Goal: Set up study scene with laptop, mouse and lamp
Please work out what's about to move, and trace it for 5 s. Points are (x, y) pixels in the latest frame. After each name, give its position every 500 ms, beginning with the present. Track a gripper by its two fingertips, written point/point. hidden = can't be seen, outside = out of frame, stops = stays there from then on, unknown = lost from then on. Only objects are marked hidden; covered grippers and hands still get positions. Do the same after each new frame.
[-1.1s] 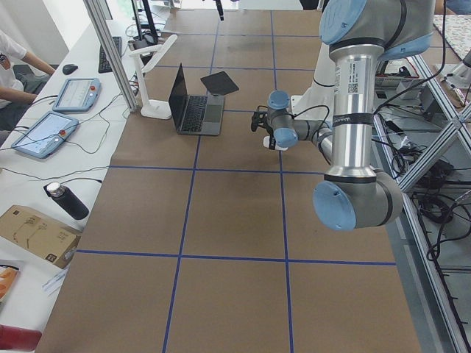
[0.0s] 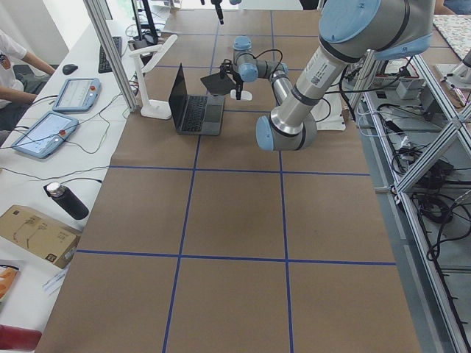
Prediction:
white computer mouse: (241, 95) (234, 90) (227, 84) (219, 79) (220, 80) stops
robot's left gripper: (238, 99)/(239, 92) (224, 88)/(224, 81) (217, 84)/(218, 77) (216, 83)/(217, 76) (220, 85)/(220, 78) (221, 85)/(222, 79) (221, 83)/(221, 73) (212, 84)/(213, 72) (196, 121)/(200, 107) (173, 178)/(184, 161) (170, 215)/(182, 195)

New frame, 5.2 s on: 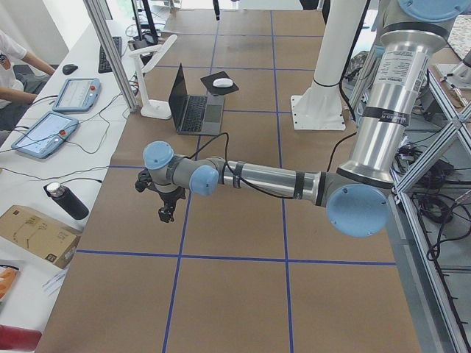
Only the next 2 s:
robot's left gripper: (171, 219)/(182, 199) (178, 228)/(188, 207) stops
robot's right gripper: (219, 20)/(218, 13) (221, 19)/(219, 12) (221, 18)/(220, 11) (222, 14)/(222, 8) (225, 14)/(225, 8)

